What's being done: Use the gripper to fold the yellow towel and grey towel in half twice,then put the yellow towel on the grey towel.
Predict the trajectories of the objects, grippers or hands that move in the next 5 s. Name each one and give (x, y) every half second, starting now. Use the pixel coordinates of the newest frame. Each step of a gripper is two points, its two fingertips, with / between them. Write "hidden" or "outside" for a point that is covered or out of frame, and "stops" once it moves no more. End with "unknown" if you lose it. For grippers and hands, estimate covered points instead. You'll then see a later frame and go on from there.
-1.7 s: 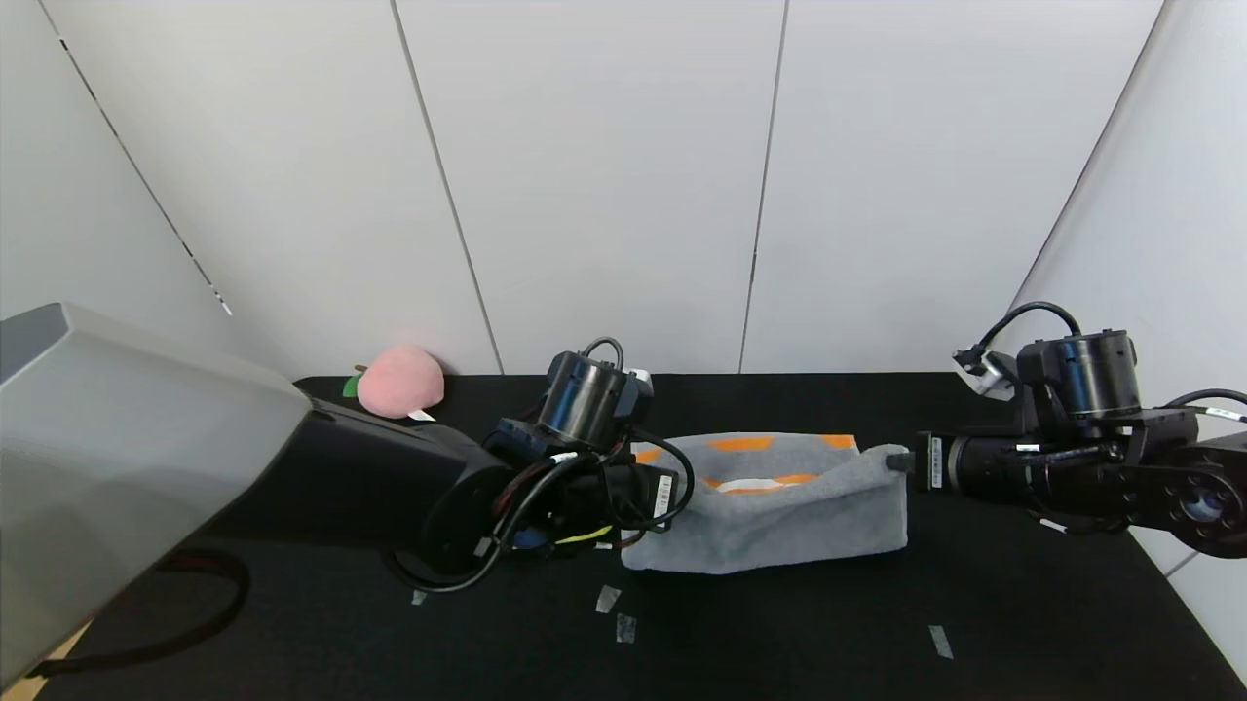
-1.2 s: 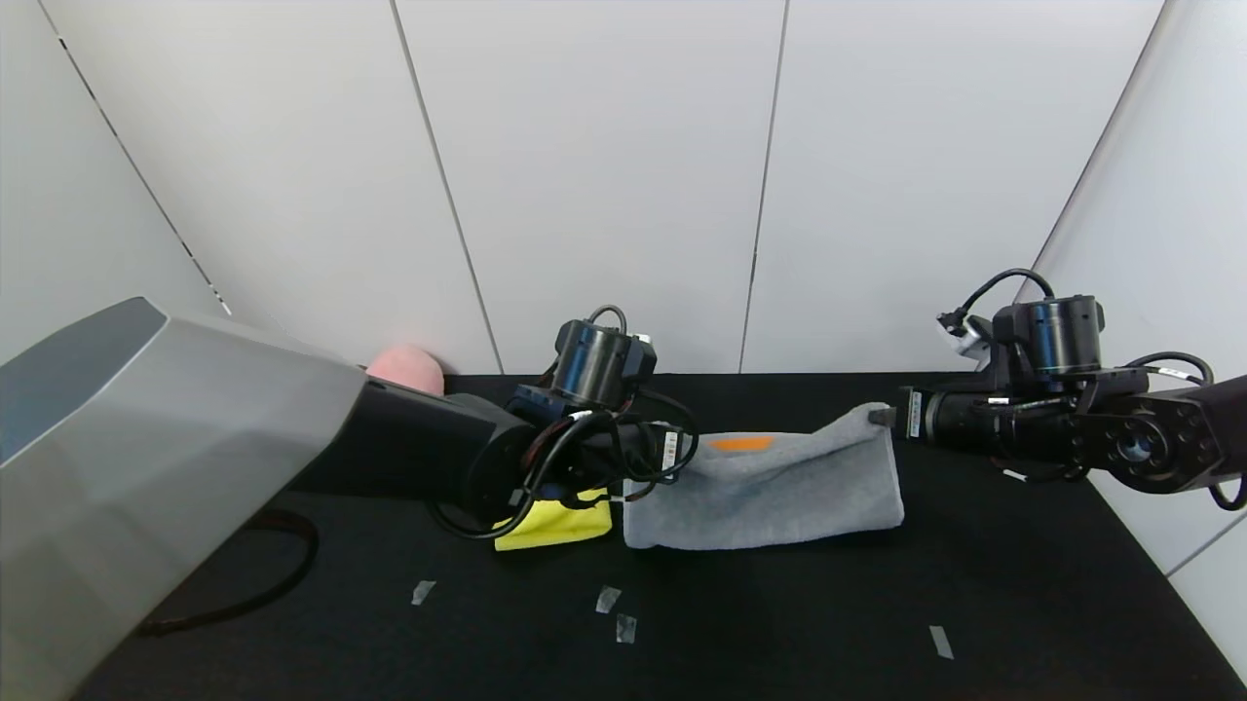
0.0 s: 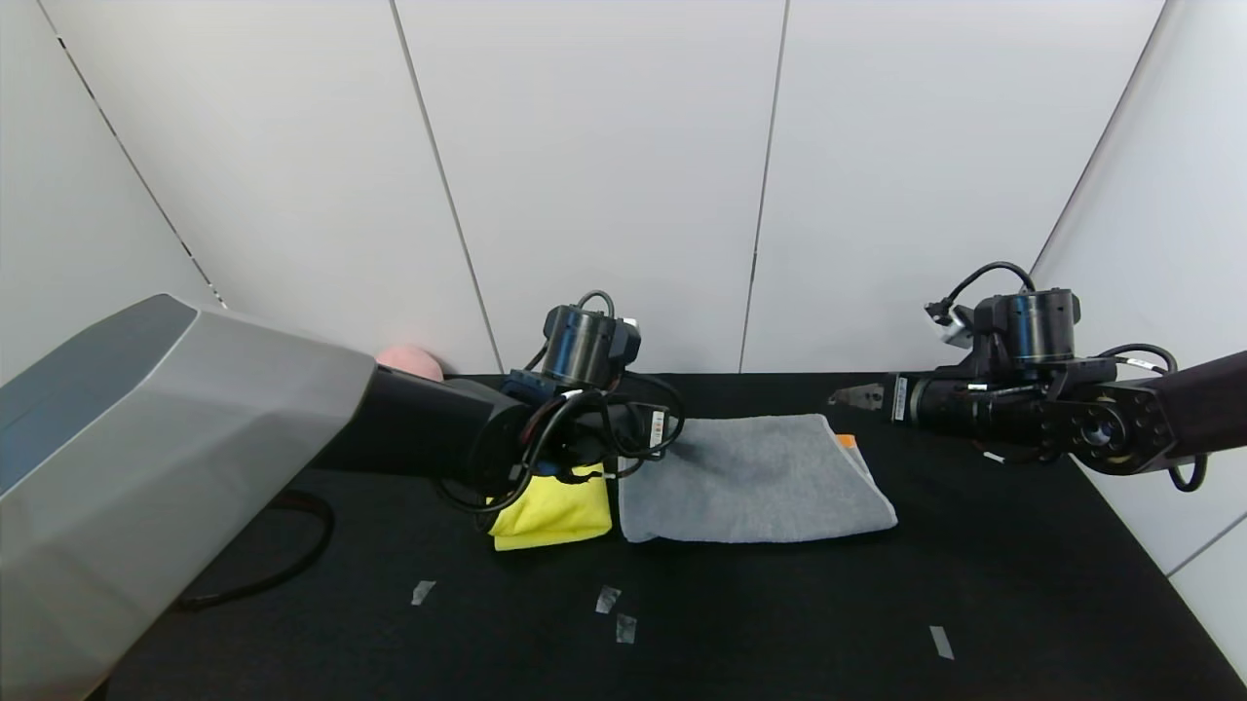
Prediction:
robot's left gripper: (639, 419)/(643, 420) (627, 420)/(663, 425) (610, 411)/(672, 419) (594, 389)/(668, 396) (583, 369)/(665, 375) (578, 357)/(664, 362) stops
robot's right gripper: (843, 397)/(890, 407) (840, 397)/(895, 409) (840, 401)/(897, 414) (838, 426)/(897, 438) (832, 457)/(890, 468) (830, 471)/(887, 482) (828, 481)/(886, 493) (836, 487)/(879, 496) (856, 491)/(860, 492) (857, 486)/(862, 487) (893, 455)/(897, 456)

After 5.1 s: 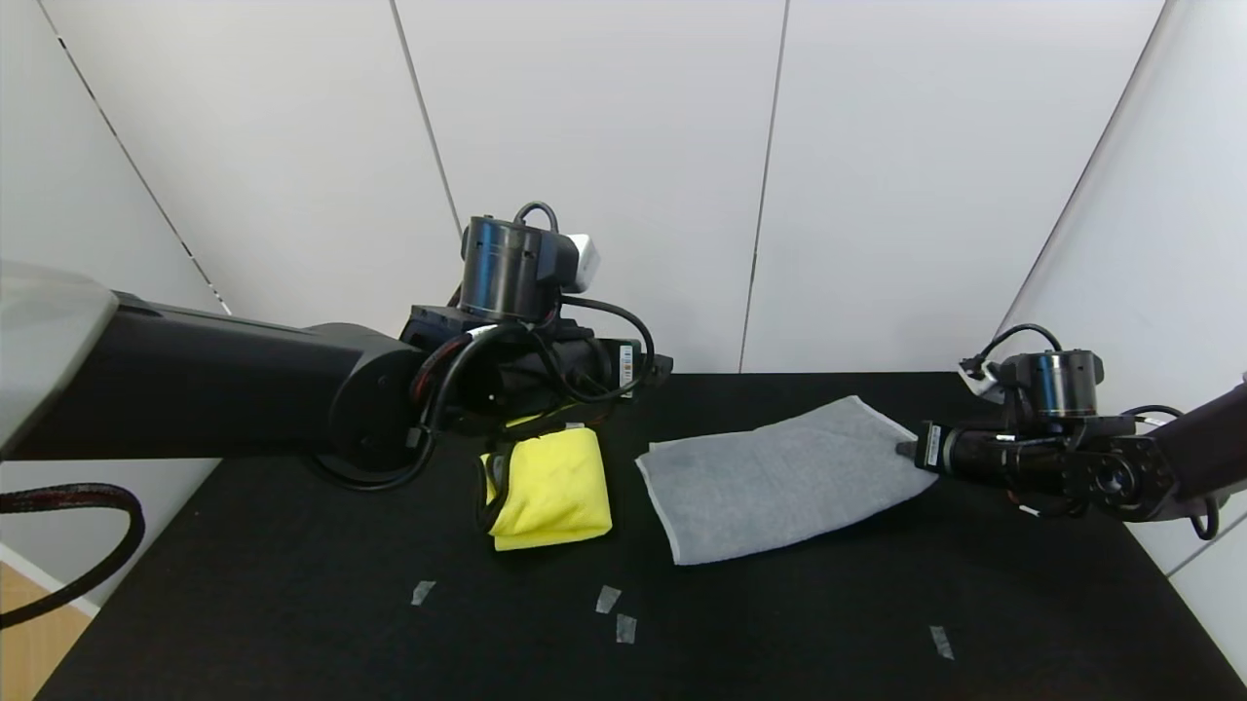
grey towel with orange pattern: (781, 481) (790, 481) (784, 482) (762, 486) (749, 492) (740, 497) (738, 497) (745, 495) stops
robot's right gripper: (905, 450)/(909, 451) (929, 441)/(933, 443) (866, 432)/(870, 432) (788, 430)/(792, 430) (742, 466)/(747, 466) (712, 500)/(716, 499) (698, 522)/(702, 520) (676, 525)/(713, 515) (655, 499)/(708, 482) (726, 435)/(783, 426) (795, 441)/(853, 440)

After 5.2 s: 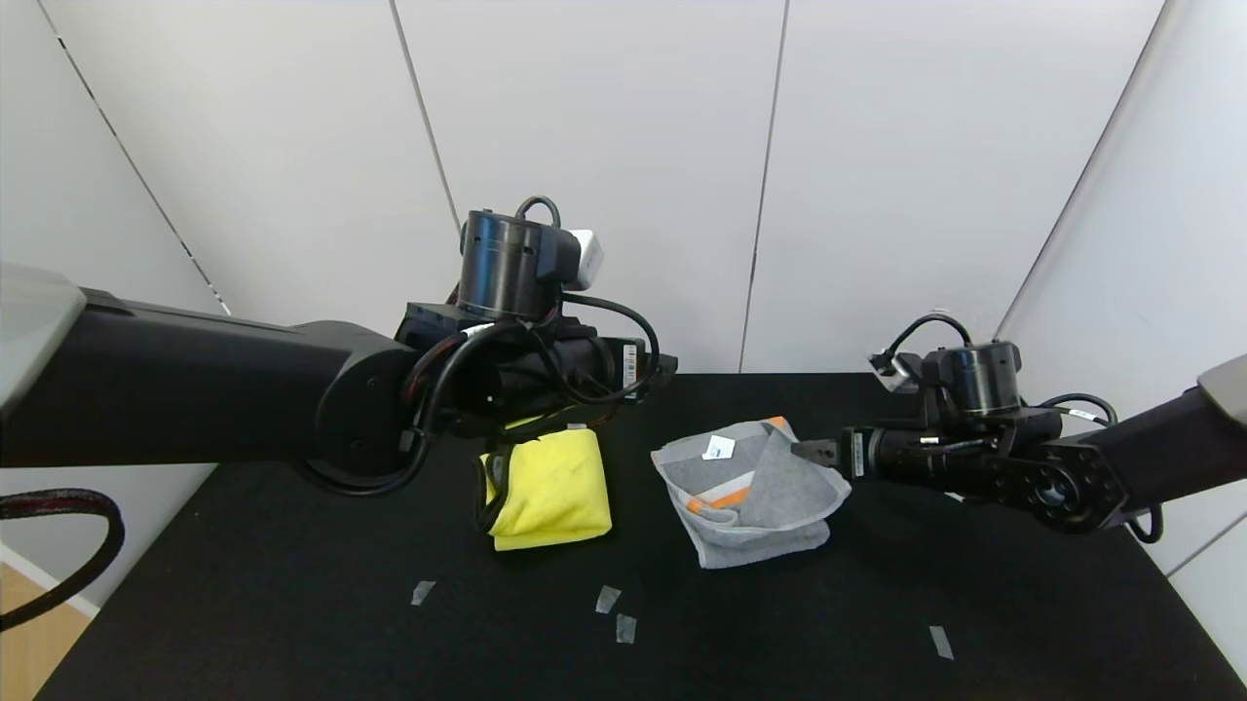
robot's right gripper: (797, 448)/(856, 447) (795, 472)/(853, 470) (820, 481)/(836, 480) (820, 476)/(823, 476) (790, 439)/(793, 438) (749, 425)/(752, 424) (706, 440)/(710, 439) (696, 447)/(705, 445) (669, 444)/(708, 435) (649, 428)/(702, 416) (689, 441)/(747, 430)

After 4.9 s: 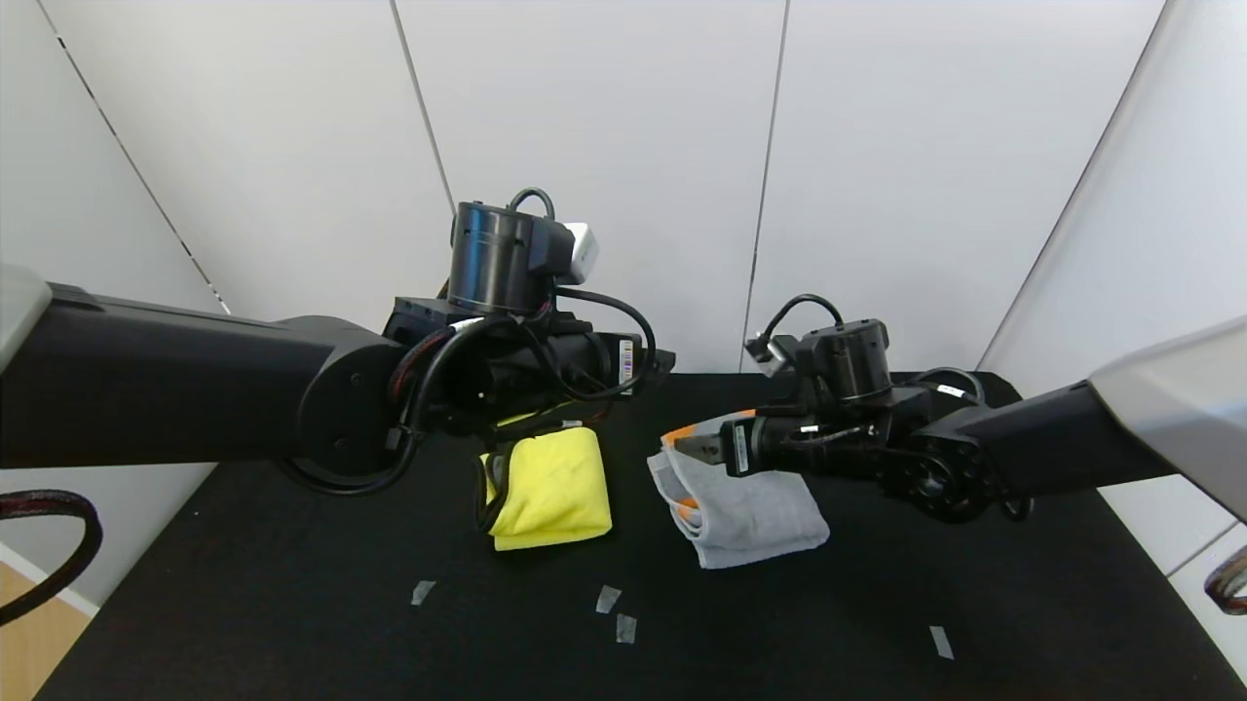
robot's left gripper: (577, 350)/(667, 356) (588, 377)/(680, 383) (626, 468)/(715, 459) (642, 521)/(724, 511) (651, 529)/(730, 520) (667, 532)/(744, 524) (679, 537)/(756, 530) (690, 542)/(766, 537) (700, 542)/(752, 539) (721, 540)/(729, 540) (721, 541)/(728, 541)
robot's right gripper: (679, 442)/(737, 430) (746, 430)/(806, 426) (759, 439)/(819, 436) (758, 444)/(816, 442) (748, 444)/(804, 442) (735, 449)/(791, 446) (732, 453)/(787, 450) (729, 458)/(783, 455) (724, 462)/(779, 458) (719, 466)/(774, 461) (719, 472)/(764, 467)

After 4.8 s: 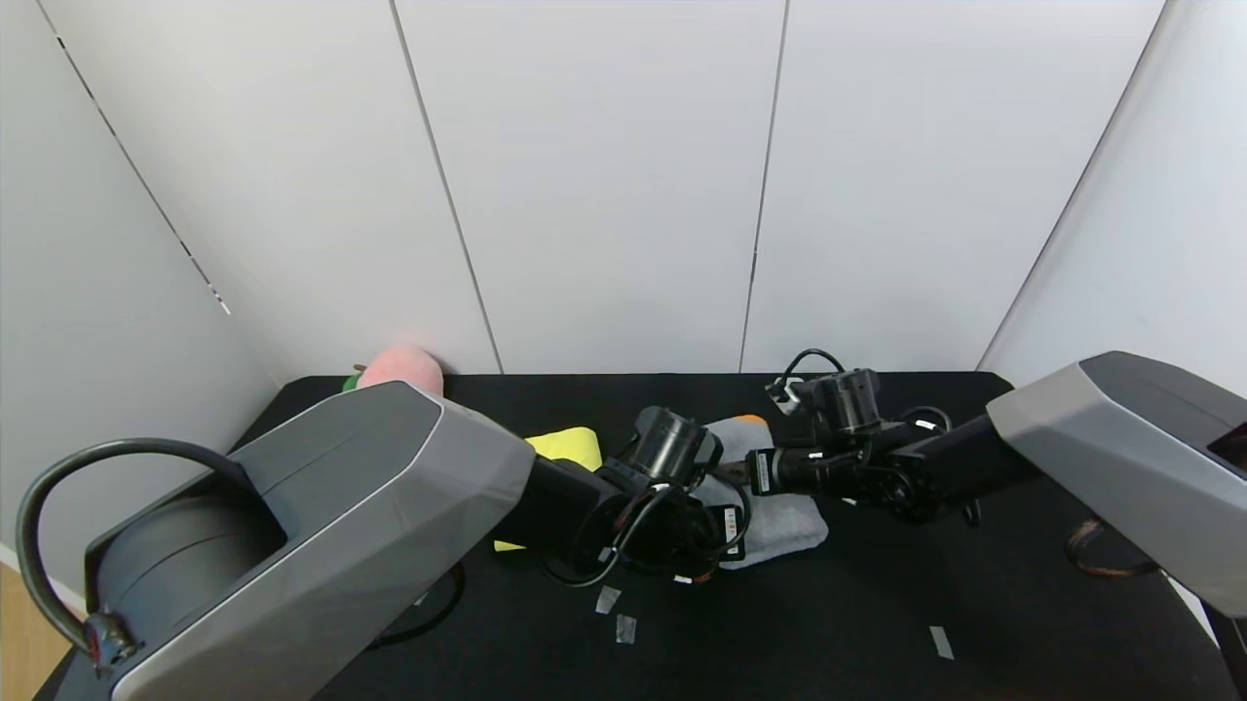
grey towel with orange pattern: (736, 493) (736, 494) (734, 481) (724, 459) (686, 423) (636, 399) (602, 395) (573, 419) (562, 446) (558, 462) (548, 472)
robot's left gripper: (721, 541)/(728, 540) (720, 541)/(728, 541) (720, 537)/(727, 537) (710, 504)/(718, 504) (656, 440)/(664, 440) (590, 399)/(598, 398) (555, 384)/(564, 383) (525, 405)/(533, 405) (513, 427)/(521, 426) (509, 434)/(517, 433) (498, 426)/(527, 425)
robot's right gripper: (716, 470)/(771, 465) (727, 473)/(754, 470) (730, 462)/(741, 461) (713, 429)/(724, 428) (683, 395)/(695, 394) (640, 377)/(653, 375) (607, 368)/(620, 366) (579, 400)/(591, 396) (573, 432)/(585, 428) (575, 454)/(587, 449) (559, 470)/(584, 460)

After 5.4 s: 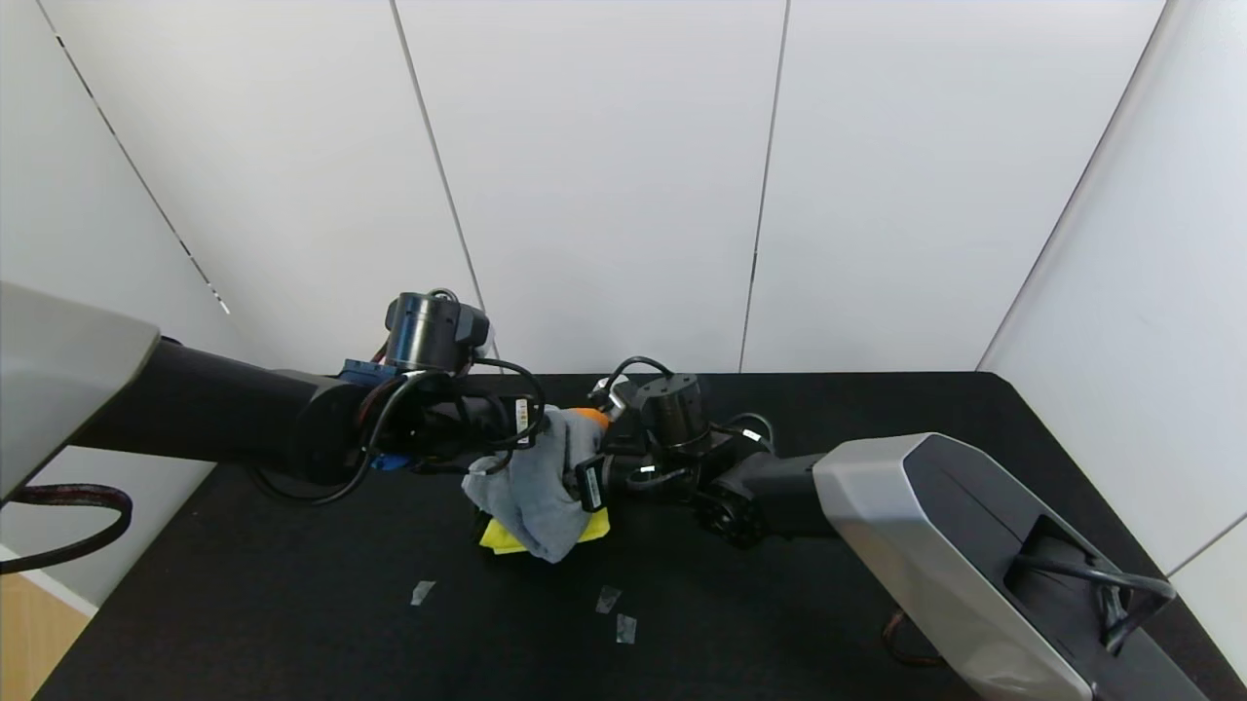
robot's left gripper: (483, 423)/(540, 419) (457, 401)/(530, 395) (449, 394)/(529, 386) (448, 393)/(530, 384) (457, 387)/(543, 379) (513, 405)/(597, 398) (566, 439)/(635, 432) (582, 438)/(644, 429) (596, 445)/(652, 439) (589, 458)/(644, 452) (584, 465)/(637, 458)
robot's right gripper: (548, 476)/(590, 458) (545, 477)/(596, 454) (545, 462)/(599, 435) (561, 437)/(616, 411) (585, 402)/(640, 378) (620, 379)/(674, 359) (682, 360)/(736, 344) (700, 366)/(755, 349) (710, 381)/(765, 362) (712, 390)/(766, 371) (709, 398)/(763, 378)

